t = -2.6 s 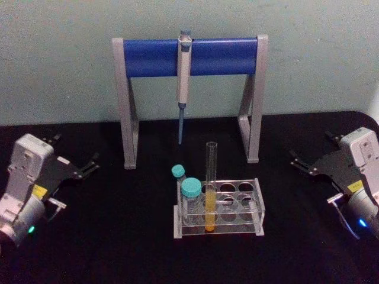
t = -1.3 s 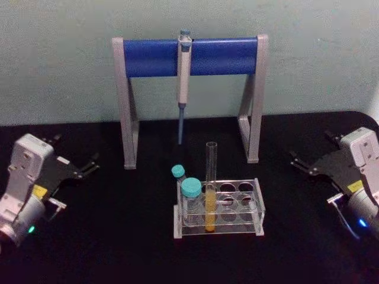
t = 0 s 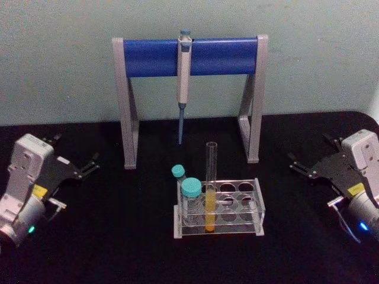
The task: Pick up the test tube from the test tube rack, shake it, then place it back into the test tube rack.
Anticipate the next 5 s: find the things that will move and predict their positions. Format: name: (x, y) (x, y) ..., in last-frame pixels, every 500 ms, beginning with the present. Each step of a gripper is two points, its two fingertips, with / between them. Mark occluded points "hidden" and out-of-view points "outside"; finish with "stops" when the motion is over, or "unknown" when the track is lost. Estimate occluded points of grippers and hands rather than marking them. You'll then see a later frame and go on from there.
glass test tube with orange liquid: (211, 186) (211, 186) (211, 186) (211, 186) (211, 186) (211, 186) (211, 186) (211, 186) (212, 185) (211, 181) (211, 174)
robot's right gripper: (293, 154)/(326, 135) (272, 169)/(304, 150) (232, 181)/(257, 162) (210, 177)/(232, 159) (202, 175)/(224, 158) (200, 177)/(222, 159) (202, 175)/(221, 160) (208, 170)/(217, 164) (210, 169)/(216, 165) (209, 165)/(215, 160) (206, 162)/(212, 155)

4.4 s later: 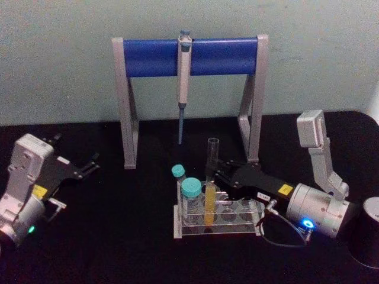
glass test tube with orange liquid: (211, 182) (209, 179) (217, 156) (225, 134) (233, 112) (233, 126) (218, 124) (228, 115) (244, 132) (219, 127) (221, 117)
robot's right gripper: (210, 165)/(215, 161) (206, 164)/(211, 158) (214, 125)/(220, 119) (220, 96)/(226, 91) (232, 97)/(238, 92) (235, 120)/(241, 115) (213, 105)/(219, 100) (223, 100)/(229, 95) (251, 116)/(257, 111) (212, 116)/(218, 110) (221, 98)/(227, 93)

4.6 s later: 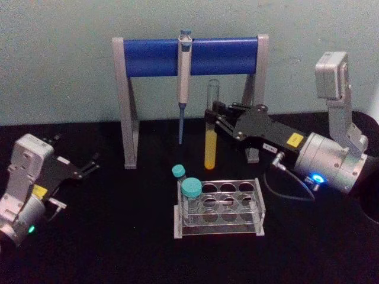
glass test tube with orange liquid: (211, 124) (224, 115) (237, 119) (236, 123) (226, 113) (229, 111) (228, 109) (224, 124) (219, 149) (217, 164) (215, 167)
robot's right gripper: (210, 110)/(216, 104) (221, 98)/(228, 92) (242, 101)/(249, 95) (214, 120)/(220, 114) (220, 99)/(226, 93) (227, 97)/(234, 91) (227, 96)/(234, 90) (224, 105)/(231, 99) (217, 138)/(222, 131) (216, 152)/(221, 145) (215, 155)/(220, 148)

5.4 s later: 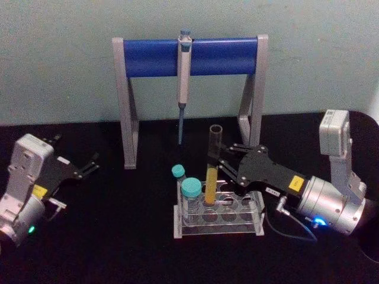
glass test tube with orange liquid: (213, 165) (211, 169) (211, 177) (211, 183) (212, 188) (212, 189) (208, 186) stops
robot's right gripper: (212, 153)/(217, 146) (210, 158)/(215, 151) (210, 165)/(215, 159) (210, 171)/(215, 165) (210, 176)/(215, 170) (211, 176)/(216, 170) (207, 179)/(217, 168) (202, 186)/(222, 162) (201, 183)/(223, 157) (228, 127)/(257, 101) (268, 155)/(303, 142)

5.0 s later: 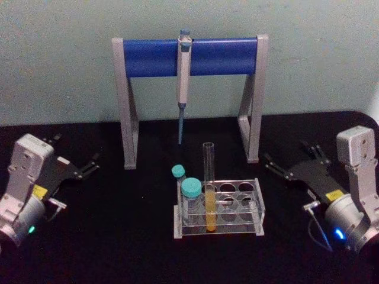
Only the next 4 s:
robot's right gripper: (268, 155)/(303, 142) (270, 181)/(303, 170) stops

